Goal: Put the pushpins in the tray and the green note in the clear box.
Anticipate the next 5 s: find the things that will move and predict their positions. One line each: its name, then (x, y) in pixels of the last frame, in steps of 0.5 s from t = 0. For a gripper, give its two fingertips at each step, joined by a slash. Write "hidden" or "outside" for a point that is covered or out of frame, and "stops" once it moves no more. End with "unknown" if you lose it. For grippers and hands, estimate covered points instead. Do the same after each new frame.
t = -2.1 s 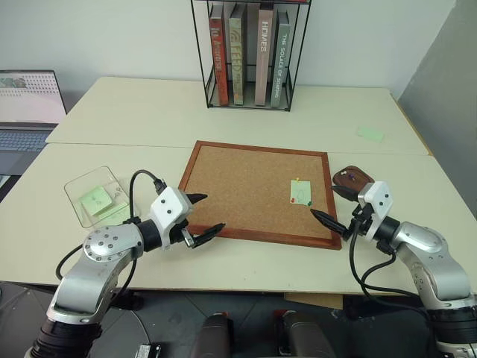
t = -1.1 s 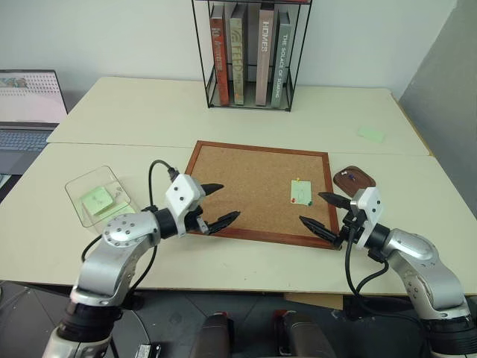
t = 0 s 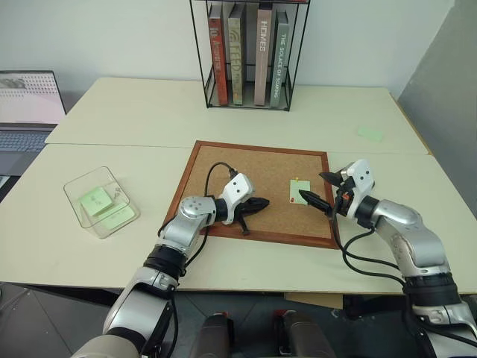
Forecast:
yellow pushpin: (297, 179) (296, 179) (294, 178) (292, 177) (292, 173) (306, 159) (345, 166) (356, 176) hidden hidden (357, 177)
right gripper: (319, 174)/(298, 190) (307, 171)/(289, 185) (300, 172)/(287, 182) (294, 175)/(289, 179) (292, 171)/(290, 174) (306, 157)/(304, 159) (346, 163)/(343, 166) (358, 172)/(350, 175) (346, 176)/(328, 184) (323, 186)/(303, 201) (309, 198)/(301, 207)

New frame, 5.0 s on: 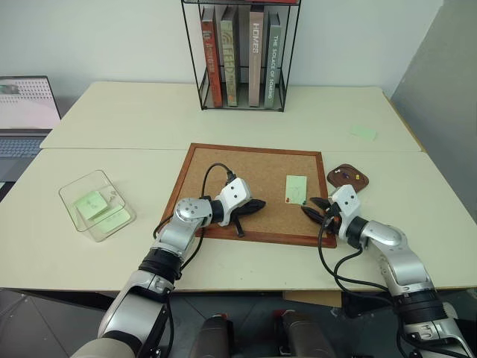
green pushpin: (304, 202) (304, 202) (304, 202) (304, 201) (304, 201) (303, 200) (304, 196) (328, 182) (344, 176) stops
right gripper: (309, 198)/(301, 207) (305, 201)/(303, 204) (305, 198)/(301, 202) (306, 196)/(300, 201) (306, 195)/(299, 201) (304, 197)/(301, 200) (305, 193)/(302, 196) (329, 180)/(326, 182) (348, 173)/(341, 178) (353, 174)/(340, 183) (338, 177)/(316, 188)

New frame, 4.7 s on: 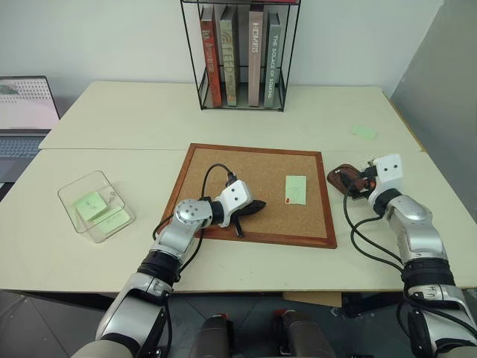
red pushpin: (287, 199) (287, 199) (287, 199) (287, 199) (285, 195) (282, 192) (280, 194) (277, 199) (276, 197) (277, 189) (277, 181)
green paper note: (296, 189) (296, 189) (296, 189) (296, 189) (294, 185) (292, 182) (290, 183) (289, 186) (285, 191) (278, 196) (273, 198)
left gripper: (265, 201)/(266, 204) (265, 201)/(266, 204) (265, 201)/(266, 204) (265, 201)/(266, 204) (265, 201)/(266, 204) (258, 197)/(260, 201) (252, 187)/(258, 195) (271, 183)/(279, 190) (271, 181)/(282, 188) (261, 179)/(273, 187) (255, 181)/(268, 190)
right gripper: (358, 169)/(339, 174) (324, 182)/(301, 197) (303, 189)/(287, 201) (290, 195)/(284, 201) (285, 192)/(283, 195) (282, 190)/(280, 192) (280, 192)/(278, 195) (276, 198)/(275, 201) (276, 195)/(274, 198) (277, 187)/(275, 191) (277, 178)/(276, 182)

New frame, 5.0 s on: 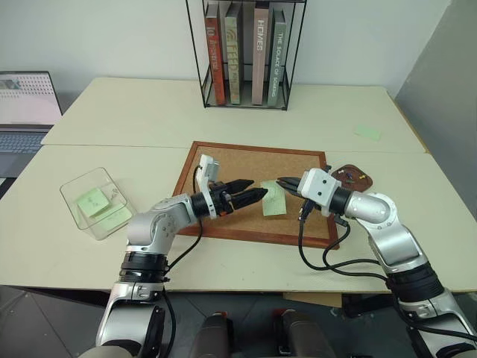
red pushpin: (277, 181) (275, 180) (274, 179) (277, 169) (298, 169) (323, 172) (348, 175) (346, 176) hidden hidden hidden
green paper note: (273, 198) (270, 197) (273, 198) (272, 198) (273, 194) (275, 190) (277, 186) (255, 164) (139, 152) (80, 176) (79, 188)
left gripper: (255, 181)/(268, 190) (267, 182)/(281, 191) (274, 189)/(279, 192) (273, 190)/(275, 191) (274, 186)/(276, 188) (276, 182)/(278, 183) (279, 177)/(280, 179) (255, 155)/(257, 156) (141, 144)/(143, 146) (87, 170)/(89, 172) (87, 181)/(88, 183)
right gripper: (277, 178)/(276, 182) (275, 178)/(273, 181) (273, 176)/(272, 180) (276, 166)/(274, 170) (298, 166)/(295, 170) (325, 168)/(320, 175) (352, 171)/(344, 179) (338, 154)/(318, 175) (268, 162)/(258, 195) (239, 176)/(234, 212) (236, 178)/(231, 215)

